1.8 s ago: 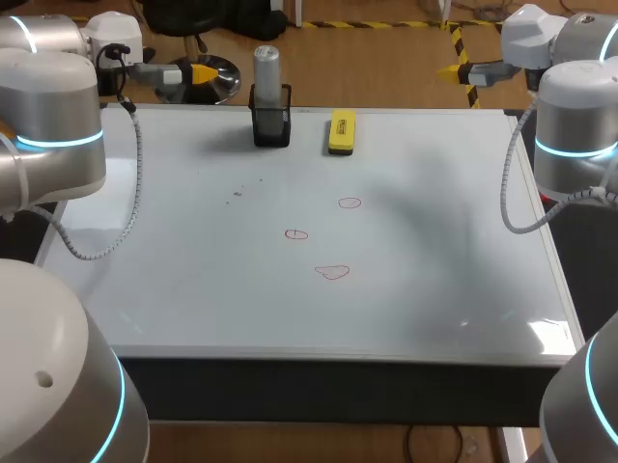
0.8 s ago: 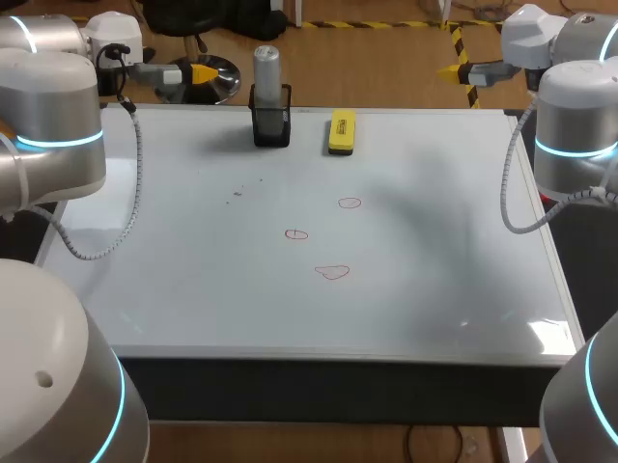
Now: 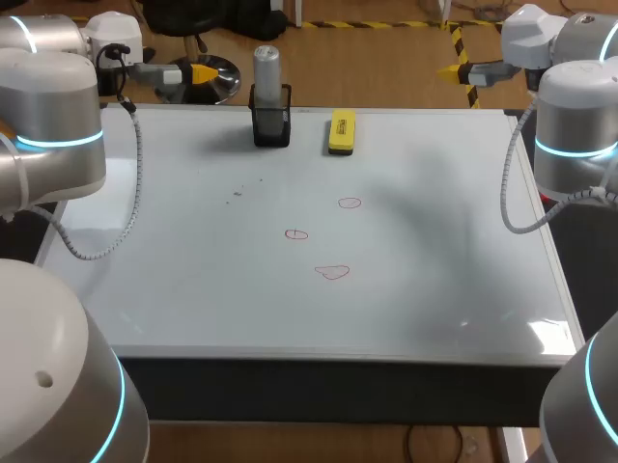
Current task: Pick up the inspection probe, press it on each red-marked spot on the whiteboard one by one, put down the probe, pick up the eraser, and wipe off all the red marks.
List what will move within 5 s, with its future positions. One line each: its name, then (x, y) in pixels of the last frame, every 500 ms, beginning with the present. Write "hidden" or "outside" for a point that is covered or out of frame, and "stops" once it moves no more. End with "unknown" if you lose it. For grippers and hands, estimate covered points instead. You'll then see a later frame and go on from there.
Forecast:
robot's left gripper: (182, 61) (182, 61) (183, 60) (201, 47) (235, 36) (254, 48) (264, 62) (277, 72) (284, 78) stops

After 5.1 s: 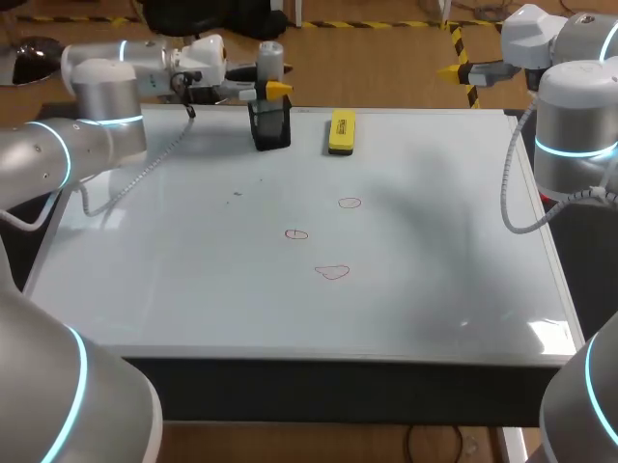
silver cylindrical probe: (270, 88) (269, 75) (267, 55) (256, 41) (238, 29) (206, 36) (181, 45) (175, 53) (174, 59) stops
robot's left gripper: (285, 76) (284, 62) (282, 41) (273, 27) (253, 10) (218, 16) (194, 31) (188, 37) (188, 45) stops
robot's right gripper: (468, 52) (468, 52) (468, 52) (468, 52) (468, 52) (468, 52) (468, 52) (468, 52) (468, 52) (463, 52) (432, 30)

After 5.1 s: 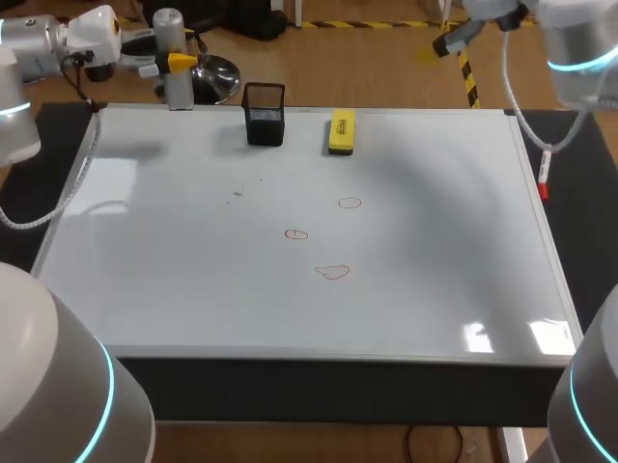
robot's right gripper: (423, 26) (379, 40) (365, 55) (361, 70) (358, 73) (352, 81) (352, 102) (354, 115) (359, 127) (353, 124) (341, 124)

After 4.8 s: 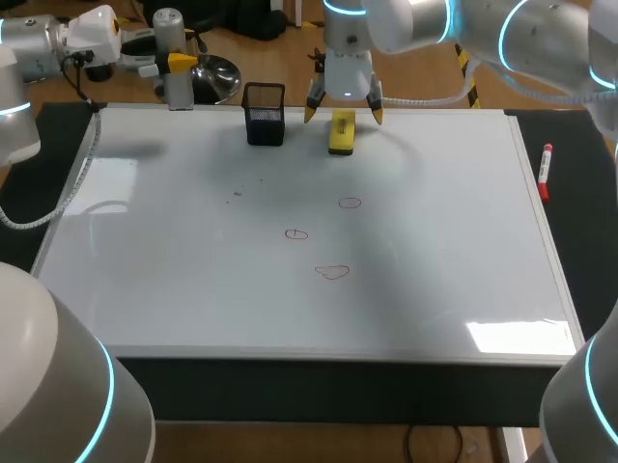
yellow whiteboard eraser: (342, 132) (342, 132) (340, 133) (337, 134) (360, 136) (383, 137) (407, 139) (443, 158) (468, 170) (474, 172) (481, 174)
robot's right gripper: (344, 122) (337, 126) (337, 126) (339, 128) (354, 124) (385, 121) (414, 133) (450, 152) (485, 169) (491, 173) (489, 168)

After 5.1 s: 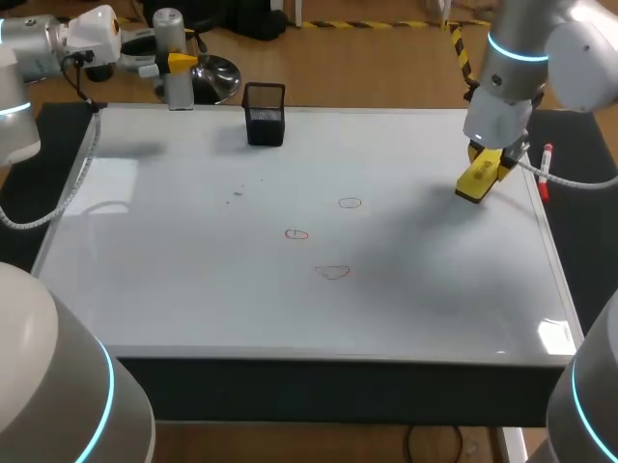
silver cylindrical probe: (174, 60) (177, 57) (205, 64) (235, 90) (255, 126) (271, 160) (280, 177) (286, 187) (287, 187) (281, 172) (256, 141)
robot's left gripper: (188, 44) (188, 44) (221, 47) (263, 75) (279, 115) (288, 145) (298, 168) (303, 175) (304, 177) (300, 163) (274, 130)

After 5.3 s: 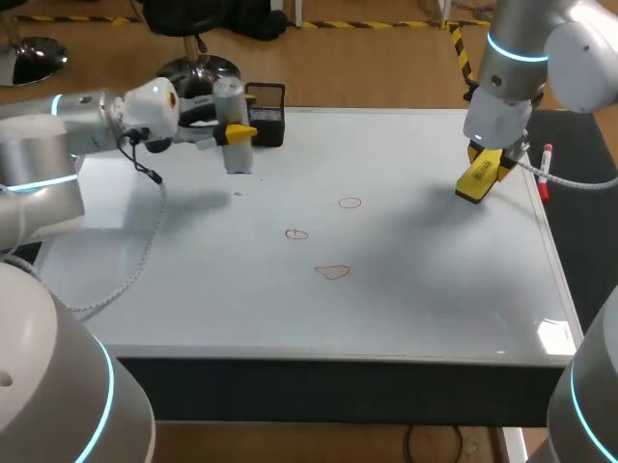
silver cylindrical probe: (234, 125) (196, 109) (180, 105) stops
yellow whiteboard eraser: (482, 175) (482, 175) (482, 175) (482, 175) (438, 177) (393, 182) (342, 196) (292, 209) (277, 227) (276, 231) (287, 231)
robot's left gripper: (248, 112) (211, 95) (192, 90) stops
robot's right gripper: (489, 168) (489, 168) (489, 168) (489, 168) (453, 168) (394, 175) (334, 188) (293, 200) (279, 219) (279, 224) (290, 224)

